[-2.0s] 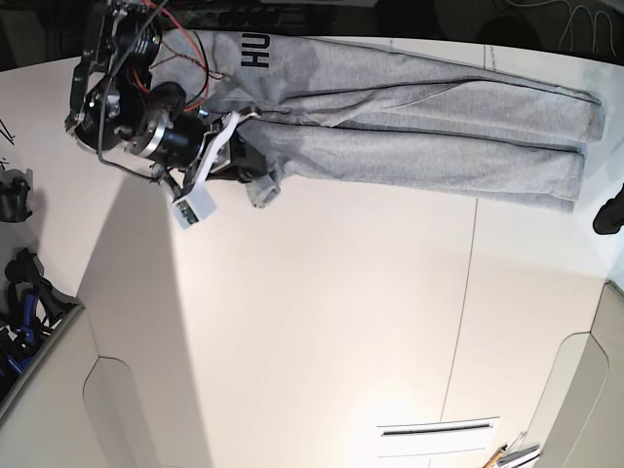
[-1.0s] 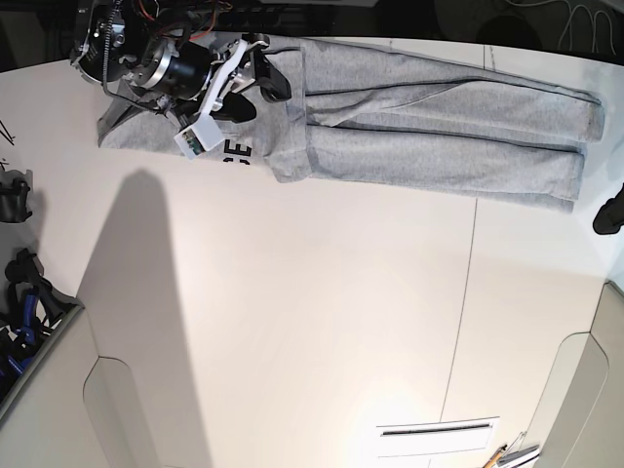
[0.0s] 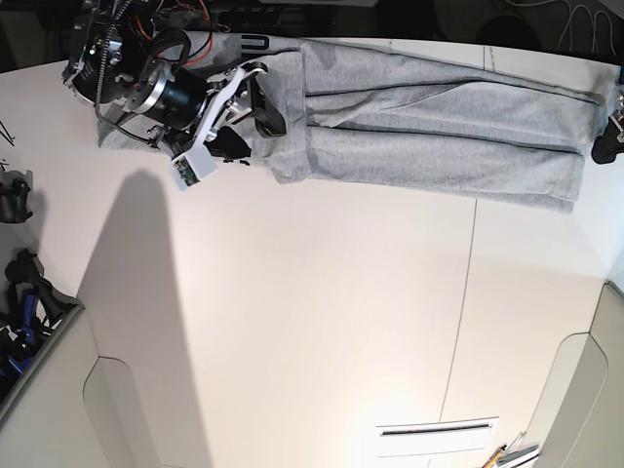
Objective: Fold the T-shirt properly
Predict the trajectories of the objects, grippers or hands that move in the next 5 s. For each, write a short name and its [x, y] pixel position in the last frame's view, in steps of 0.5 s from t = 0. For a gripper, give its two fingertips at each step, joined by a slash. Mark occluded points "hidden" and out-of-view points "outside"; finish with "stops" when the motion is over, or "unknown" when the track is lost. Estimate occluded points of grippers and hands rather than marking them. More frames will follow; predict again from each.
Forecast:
grey T-shirt with black lettering: [341, 115] [341, 115] [340, 115] [339, 115] [331, 114] [309, 111] [287, 108] [276, 106] stops
left gripper: [283, 133]/[249, 154] [283, 135]/[249, 156] [283, 137]/[249, 157] [276, 142]/[241, 162] [211, 154]/[174, 167] [95, 163]/[60, 163] [77, 164]/[42, 162] [71, 161]/[38, 160] [83, 149]/[59, 148] [95, 136]/[79, 137] [113, 106]/[104, 112]
right gripper: [593, 155]/[598, 162] [583, 157]/[588, 164] [569, 164]/[574, 171] [557, 171]/[563, 180] [539, 167]/[545, 176] [472, 158]/[478, 167] [372, 137]/[378, 146] [324, 127]/[330, 137] stops

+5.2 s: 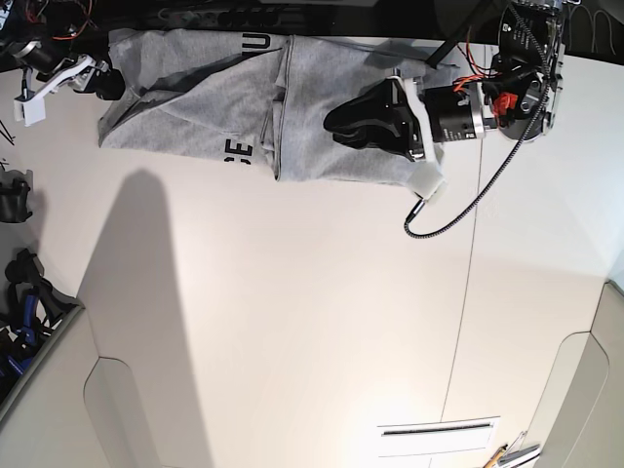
grey T-shirt with black lettering: [276, 105] [276, 105] [276, 105] [278, 105] [280, 107] [283, 111] [290, 115] [327, 118] [372, 118] [391, 123] [394, 124]
left gripper: [122, 90]/[114, 97] [130, 99]/[123, 107] [142, 103]/[135, 112] [155, 100]/[149, 110] [159, 104]/[152, 113] [156, 113]/[149, 122] [168, 128]/[161, 137] [269, 134]/[263, 144] [378, 126]/[371, 136] [425, 146]/[411, 158] [430, 154]/[415, 167]
right gripper: [325, 124]/[334, 138] [325, 128]/[334, 143] [325, 130]/[334, 145] [325, 130]/[334, 145] [363, 136]/[371, 149] [426, 147]/[431, 156] [454, 146]/[458, 154] stops

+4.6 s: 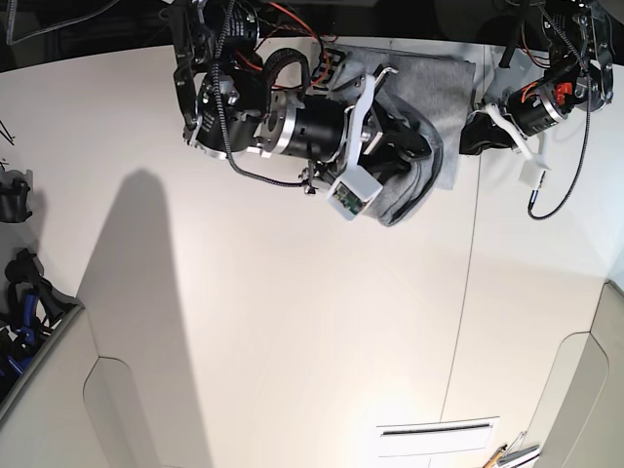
left gripper: [431, 151]/[416, 164] [430, 155]/[414, 168] [444, 140]/[431, 159] [458, 126]/[448, 151] [454, 137]/[451, 167] [391, 171]/[388, 193] [328, 162]/[315, 173] [386, 126]/[375, 138] [452, 83]/[443, 96] [449, 83]/[441, 95] [429, 93]/[423, 105]
right gripper: [458, 144]/[462, 152] [458, 144]/[462, 152] [459, 144]/[463, 152] [459, 144]/[463, 151] [459, 143]/[463, 151] [459, 143]/[463, 151] [459, 143]/[463, 151] [459, 143]/[463, 151] [460, 143]/[464, 151] [503, 157]/[508, 165] [557, 174]/[562, 181]

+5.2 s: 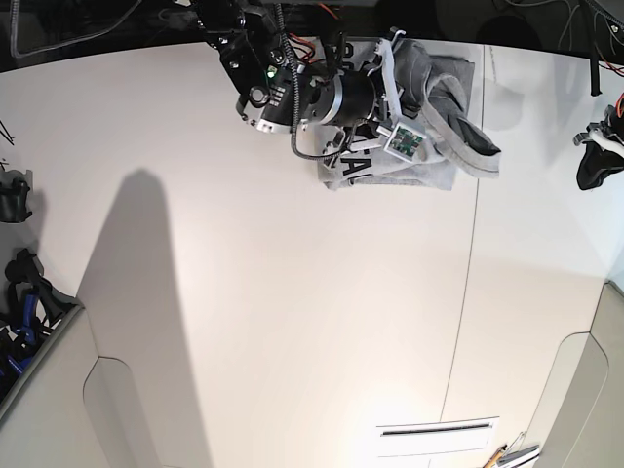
grey T-shirt with black lettering: [398, 115] [409, 137] [313, 212] [175, 240] [124, 223] [116, 212] [116, 212] [116, 212] [116, 212] [174, 252] [174, 230]
left gripper: [421, 97]/[415, 109] [424, 112]/[418, 124] [336, 205]/[328, 215] [193, 249]/[183, 256] [133, 250]/[123, 255] [131, 263]/[119, 269] [153, 293]/[134, 303] [131, 235]/[123, 252] [114, 203]/[107, 214] [182, 235]/[174, 243] [188, 210]/[179, 218]

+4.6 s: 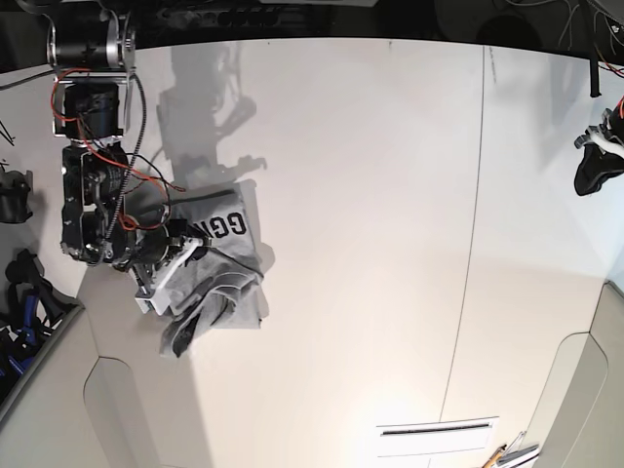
grey T-shirt with black lettering: [195, 266] [168, 221] [135, 187] [119, 179] stops
left gripper: [208, 248]/[200, 256] [183, 200]/[174, 208] [149, 165]/[140, 173] [115, 212]/[103, 220] [116, 167]/[103, 176] [124, 96]/[112, 106] [132, 24]/[120, 36] outside outside outside outside

